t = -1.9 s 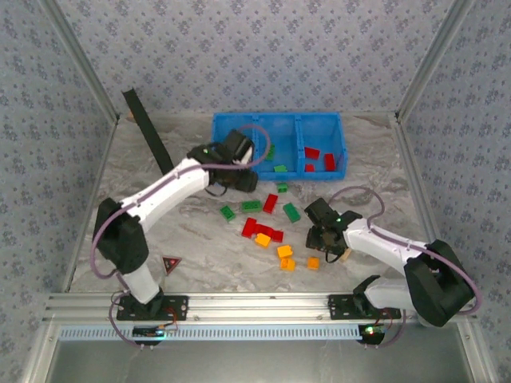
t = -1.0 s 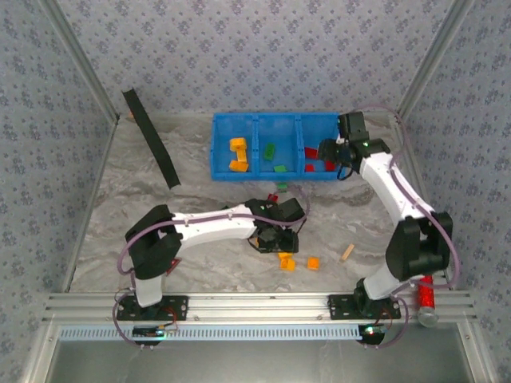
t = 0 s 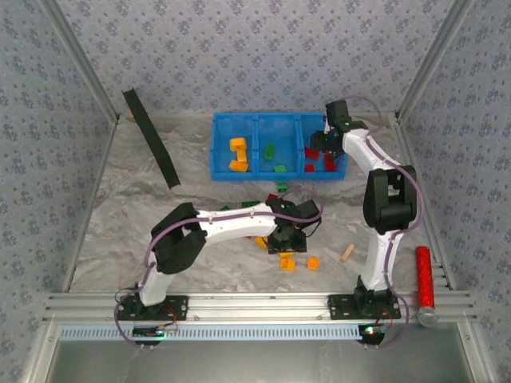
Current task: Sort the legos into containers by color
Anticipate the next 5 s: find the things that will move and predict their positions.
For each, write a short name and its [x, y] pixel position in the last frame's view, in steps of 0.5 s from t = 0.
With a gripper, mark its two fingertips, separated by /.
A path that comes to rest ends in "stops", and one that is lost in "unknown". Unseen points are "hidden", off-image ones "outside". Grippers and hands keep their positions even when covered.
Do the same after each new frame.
orange lego brick: [285, 251] [277, 251] [273, 245] hidden hidden [236, 157] [237, 159] [237, 162] stops
green lego brick: hidden hidden [291, 212] [291, 212] hidden hidden hidden hidden hidden hidden [269, 164]
robot's left gripper: [279, 250]/[297, 249] [267, 251]/[284, 251] [270, 248]/[279, 248] [259, 183]/[269, 182] [229, 140]/[238, 139] [232, 152]/[240, 151] [227, 145]/[239, 145] [225, 180]/[238, 185] [228, 218]/[242, 227] [237, 228]/[250, 236] [253, 224]/[263, 235]
robot's right gripper: [316, 146]/[331, 147] [314, 144]/[334, 146] [320, 162]/[342, 165] [303, 213]/[325, 211] [287, 215]/[308, 209] [286, 219]/[302, 213] [288, 217]/[296, 214] [285, 178]/[293, 176] [276, 147]/[284, 146] [270, 154]/[281, 152] [276, 163]/[292, 159]

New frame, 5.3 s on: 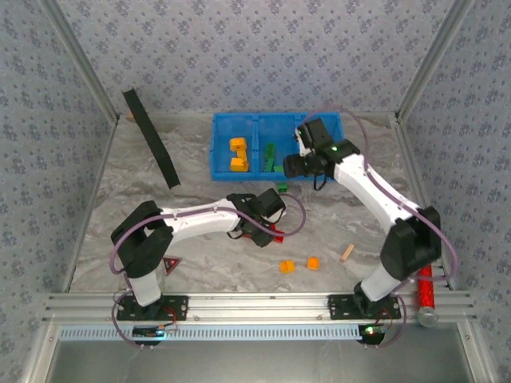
robot's left gripper: [257, 226]/[267, 237] [261, 233]/[269, 243] [264, 240]/[271, 247] [264, 242]/[270, 248] [248, 213]/[255, 218] [229, 161]/[237, 163] [234, 150]/[241, 151] [235, 158]/[242, 159] [234, 160]/[244, 161] [225, 134]/[239, 137] [216, 199]/[230, 204]
robot's right gripper: [290, 169]/[310, 166] [314, 204]/[336, 206] [317, 212]/[339, 215] [316, 214]/[338, 217] [292, 222]/[313, 218] [272, 229]/[292, 217] [270, 234]/[288, 222] [273, 239]/[287, 229] [277, 239]/[284, 234] [304, 208]/[312, 207] [326, 162]/[334, 163]

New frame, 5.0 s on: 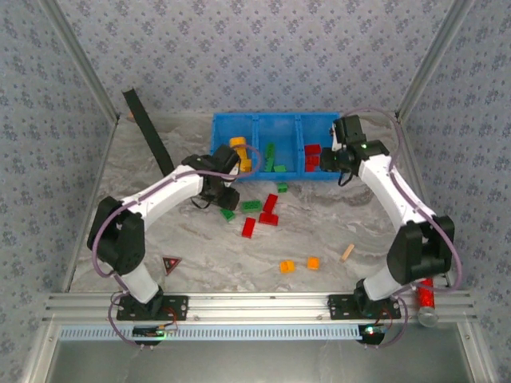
green lego brick: [228, 213] [228, 213] [228, 213] [227, 213] [225, 208] [232, 176] [255, 155] [270, 156] [276, 161] [281, 158] [283, 156]
robot's left gripper: [217, 199]/[231, 204] [215, 202]/[231, 204] [215, 207]/[230, 205] [219, 212]/[231, 209] [219, 213]/[227, 211] [226, 166]/[234, 165] [251, 143]/[260, 144] [268, 147]/[275, 148] [269, 153]/[279, 155] [268, 153]/[280, 156] [259, 125]/[275, 129]
robot's right gripper: [326, 163]/[334, 163] [315, 152]/[323, 153] [313, 145]/[323, 145] [312, 147]/[327, 147] [303, 153]/[322, 151] [289, 203]/[311, 201] [261, 219]/[284, 219] [245, 231]/[268, 230] [240, 229]/[260, 229] [248, 229]/[258, 229] [257, 224]/[265, 223]

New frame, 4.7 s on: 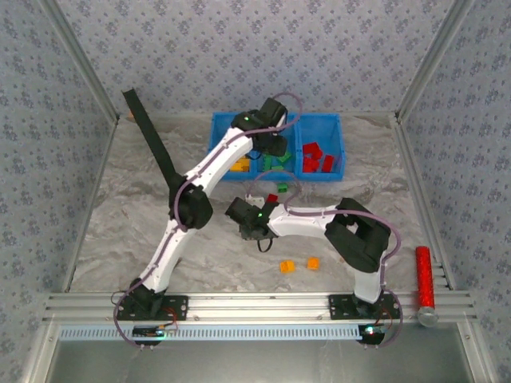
red lego brick: hidden hidden [328, 149] hidden [319, 159] [317, 164] stops
long green lego brick: hidden [252, 206] [252, 206] hidden hidden hidden hidden hidden [266, 147] hidden [280, 164]
robot's left gripper: [266, 147]/[279, 150] [245, 125]/[261, 131] [229, 174]/[245, 181] [239, 203]/[255, 212] [244, 200]/[258, 211] [241, 201]/[254, 211] [245, 205]/[251, 209] [242, 208]/[248, 212] [265, 150]/[272, 154] [275, 153]/[282, 156] [272, 157]/[284, 161]
robot's right gripper: [249, 229]/[258, 229] [279, 205]/[287, 204] [325, 155]/[333, 156] [325, 140]/[333, 141] [318, 148]/[329, 148] [316, 154]/[330, 154] [313, 166]/[328, 166] [275, 207]/[292, 197] [270, 233]/[279, 212] [269, 235]/[275, 213] [266, 234]/[271, 213]

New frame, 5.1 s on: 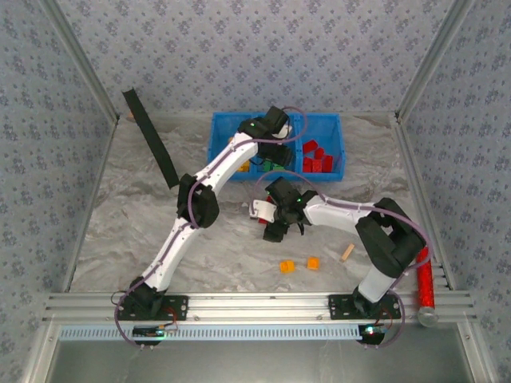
red lego brick: [268, 219] [268, 219] [273, 207] [278, 196] [302, 156] [312, 142] [311, 147] [309, 142] stops
orange lego brick: [287, 266] [287, 266] [287, 266] [287, 266] [287, 266] hidden hidden hidden hidden hidden [279, 245]
robot's left gripper: [272, 157]/[285, 161] [270, 156]/[284, 161] [238, 174]/[256, 182] [204, 215]/[223, 223] [231, 246]/[249, 254] [268, 260]/[288, 270] [276, 265]/[296, 275] [275, 265]/[294, 275] [275, 264]/[289, 271] [266, 247]/[276, 251] [247, 204]/[263, 210]
robot's right gripper: [266, 234]/[271, 213] [270, 231]/[274, 215] [271, 228]/[273, 221] [280, 211]/[284, 204] [309, 164]/[316, 160] [315, 148]/[322, 147] [314, 148]/[324, 147] [314, 153]/[327, 151] [322, 156]/[336, 154] [315, 185]/[331, 183] [301, 197]/[318, 197]

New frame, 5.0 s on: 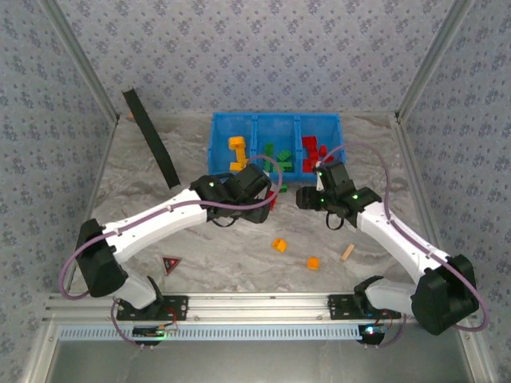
orange lego brick: [279, 245] hidden hidden hidden hidden hidden hidden hidden [224, 157] stops
robot's left gripper: [247, 204]/[263, 210] [263, 240]/[280, 248] [272, 241]/[289, 249] [275, 244]/[285, 248] [257, 212]/[267, 215] [223, 147]/[233, 148] [223, 134]/[232, 135] [227, 139]/[236, 140] [225, 150]/[241, 152] [224, 128]/[242, 131] [216, 140]/[236, 144]
robot's right gripper: [301, 197]/[318, 197] [305, 196]/[324, 197] [311, 195]/[330, 197] [318, 196]/[337, 199] [313, 198]/[333, 201] [277, 204]/[296, 204] [261, 199]/[280, 200] [261, 202]/[278, 203] [269, 203]/[277, 203] [290, 191]/[298, 191] [326, 164]/[334, 164]

